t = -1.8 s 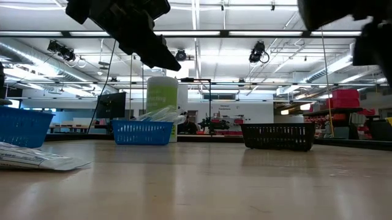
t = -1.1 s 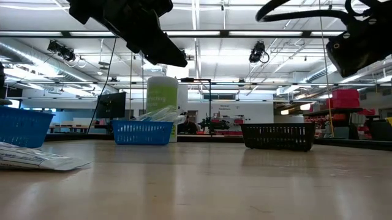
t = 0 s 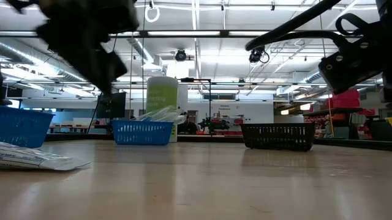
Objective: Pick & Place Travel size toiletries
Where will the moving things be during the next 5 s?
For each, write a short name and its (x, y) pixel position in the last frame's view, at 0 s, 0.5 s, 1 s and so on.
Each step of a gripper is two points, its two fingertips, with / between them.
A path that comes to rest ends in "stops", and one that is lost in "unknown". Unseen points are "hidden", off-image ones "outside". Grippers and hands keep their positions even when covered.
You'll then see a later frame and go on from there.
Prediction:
white toothpaste tube: (36, 158) (36, 158) (36, 158) (86, 141) (154, 117) (173, 112) (175, 112) (194, 123) (314, 73) hidden hidden
robot's left gripper: (112, 93)/(100, 81) (36, 97)/outside (31, 161)/outside (65, 155)/(56, 155) (160, 120)/(159, 119) (181, 109)/(180, 108) (183, 112)/(182, 111) (183, 113)/(183, 112) (185, 114)/(184, 112) (187, 115)/(189, 112) (187, 115)/(190, 112)
robot's right gripper: outside outside (375, 172)/(362, 164) (245, 130)/(242, 133) (177, 94)/(181, 97) (182, 107)/(184, 107) (186, 109)/(187, 109) (193, 114)/(194, 114) (293, 86)/(290, 88) outside outside

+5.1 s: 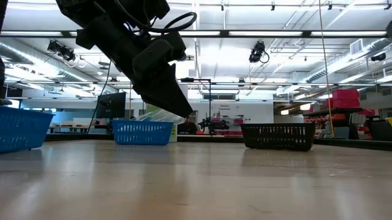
small clear-wrapped toiletry: hidden hidden hidden hidden hidden hidden (224, 71) (219, 66) (217, 63) (185, 63) (131, 65)
robot's left gripper: (187, 115)/(190, 112) (188, 114)/(192, 111) (190, 112)/(194, 109) (192, 110)/(195, 107) (192, 110)/(195, 108) (193, 110)/(195, 108) (204, 94)/(202, 86) (218, 73)/(219, 65) (219, 73)/(223, 62) (222, 66)/(223, 61) (211, 84)/(212, 82)
robot's right gripper: outside outside outside/(377, 18) outside outside outside (227, 64)/(229, 67) (200, 51)/(202, 54) (198, 45)/(201, 49) (197, 45)/(200, 49) (202, 52)/(207, 58)

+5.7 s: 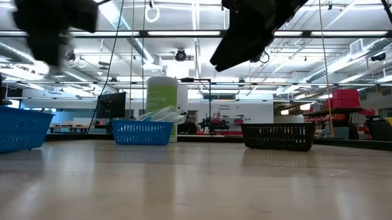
robot's left gripper: (66, 73)/(66, 70) outside outside (52, 64)/(45, 55) (106, 7)/outside (108, 25)/(104, 21) (104, 36)/(103, 34) (110, 55)/(109, 54) (110, 60)/(109, 58) stops
robot's right gripper: (211, 62)/(216, 69) (213, 65)/(218, 70) (214, 65)/(217, 70) (226, 34)/(226, 39) outside/(254, 4) outside/(287, 1) (296, 22)/(296, 22) (303, 33)/(303, 33) (303, 46)/(303, 46) (306, 50)/(306, 50) (309, 57)/(309, 57)

